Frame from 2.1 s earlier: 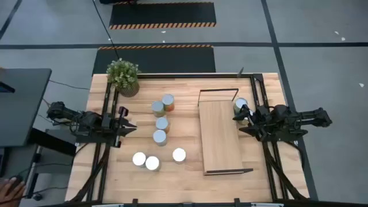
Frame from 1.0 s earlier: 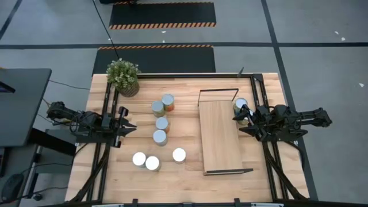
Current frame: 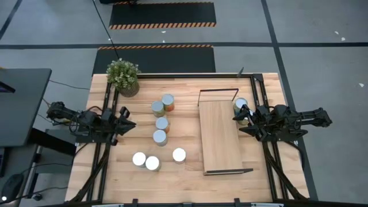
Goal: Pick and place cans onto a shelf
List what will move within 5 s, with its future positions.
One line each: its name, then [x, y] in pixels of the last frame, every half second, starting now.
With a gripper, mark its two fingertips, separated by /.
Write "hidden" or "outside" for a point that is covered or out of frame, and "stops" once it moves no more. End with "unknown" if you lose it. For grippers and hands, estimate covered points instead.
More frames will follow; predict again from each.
grey-brown labelled can: [160, 138] [160, 138] [160, 138] [160, 138] [160, 138] [160, 138] [161, 138] [162, 138] [167, 140] [171, 141] [178, 139]
robot's left gripper: [136, 124]/[135, 126] [139, 122]/[139, 124] [151, 119]/[151, 128] [154, 116]/[156, 124] [158, 118]/[160, 128] [152, 126]/[154, 137] [148, 133]/[150, 145] [154, 135]/[156, 146] [161, 138]/[163, 150] [166, 136]/[168, 147] [173, 132]/[175, 144]
robot's right gripper: [238, 129]/[232, 119] [242, 126]/[236, 116] [251, 121]/[244, 111] [231, 114]/[231, 104] [227, 117]/[227, 106] [221, 122]/[222, 109] [222, 124]/[223, 109] stops

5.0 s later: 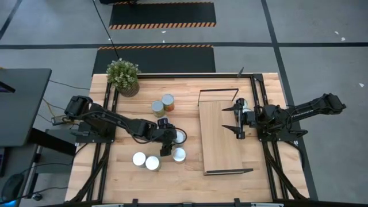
grey-brown labelled can: [178, 139] [182, 135] [184, 135] [184, 134] [184, 134] [185, 133] [187, 130] [194, 121] [203, 114] [213, 118] [215, 116]
robot's left gripper: [174, 132]/[175, 144] [179, 128]/[181, 139] [179, 128]/[181, 139] [178, 126]/[181, 137] [176, 125]/[179, 138] [179, 125]/[182, 138] [184, 124]/[186, 138] [188, 120]/[190, 130] [203, 106]/[204, 118] [214, 110]/[214, 121] [215, 107]/[214, 121]
robot's right gripper: [222, 125]/[222, 110] [222, 125]/[222, 110] [222, 125]/[222, 110] [222, 125]/[222, 110] [222, 124]/[222, 110] [222, 125]/[222, 110] [222, 125]/[222, 110] [219, 122]/[220, 108] [221, 114]/[223, 101] [225, 111]/[228, 98] [225, 113]/[227, 100]

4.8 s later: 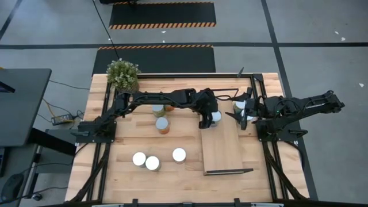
grey-brown labelled can: [214, 118] [216, 113] [215, 113] [222, 110] [227, 109] stops
robot's left gripper: [215, 109]/[214, 123] [219, 105]/[217, 119] [211, 98]/[209, 113] [216, 98]/[215, 112] [218, 96]/[217, 110] [205, 104]/[205, 119] [190, 119]/[189, 134] [179, 124]/[178, 139] [152, 121]/[158, 135] [153, 122]/[161, 134] [161, 118]/[168, 129]
robot's right gripper: [225, 112]/[227, 99] [225, 114]/[227, 101] [224, 114]/[226, 101] [224, 115]/[226, 101] [224, 116]/[226, 102] [224, 117]/[226, 104] [221, 123]/[222, 109] stops

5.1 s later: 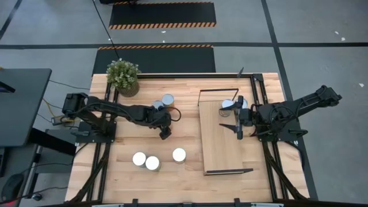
orange labelled can: [165, 125] [168, 125] [170, 126] [171, 126] [171, 127] [182, 124] [202, 114] [207, 113] stops
robot's left gripper: [162, 118]/[169, 129] [164, 120]/[171, 131] [168, 119]/[174, 131] [169, 119]/[175, 131] [171, 121]/[175, 132] [182, 117]/[186, 128] [201, 108]/[205, 119] [209, 109]/[210, 121] [209, 106]/[211, 120] [211, 103]/[212, 117] [204, 101]/[205, 116]

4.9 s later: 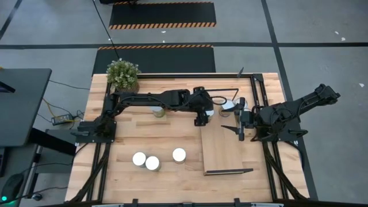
green labelled can: [158, 109] [158, 109] [158, 109] [158, 109] [158, 109] [159, 109] [159, 109] [159, 108] [160, 108] [160, 108] [163, 120]
robot's left gripper: [208, 99]/[209, 115] [201, 103]/[201, 118] [202, 98]/[204, 112] [187, 102]/[190, 117] [163, 96]/[170, 109] [148, 100]/[155, 113] [147, 109]/[152, 121] [153, 102]/[158, 112] [156, 101]/[162, 112] [157, 102]/[162, 111] [161, 113]/[165, 122]

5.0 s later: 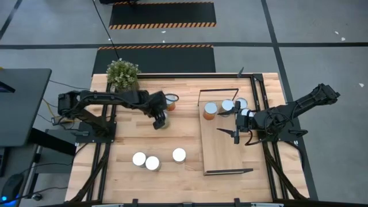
green labelled can: [163, 120] [174, 124] [184, 128] [193, 131] [204, 132] [211, 132] [213, 131] stops
robot's left gripper: [161, 113]/[165, 122] [171, 121]/[174, 131] [184, 120]/[185, 131] [194, 125]/[194, 138] [204, 124]/[205, 136] [213, 123]/[212, 136] [216, 122]/[213, 137] [210, 119]/[206, 134] [204, 102]/[204, 117] [206, 114]/[205, 129] [205, 107]/[205, 121]
robot's right gripper: [217, 128]/[217, 115] [212, 130]/[212, 117] [213, 129]/[214, 115] [217, 129]/[218, 116] [220, 129]/[221, 116] [221, 129]/[223, 116] [222, 130]/[223, 117] [222, 130]/[224, 117] [222, 131]/[224, 117] [219, 135]/[220, 122] [218, 135]/[219, 122]

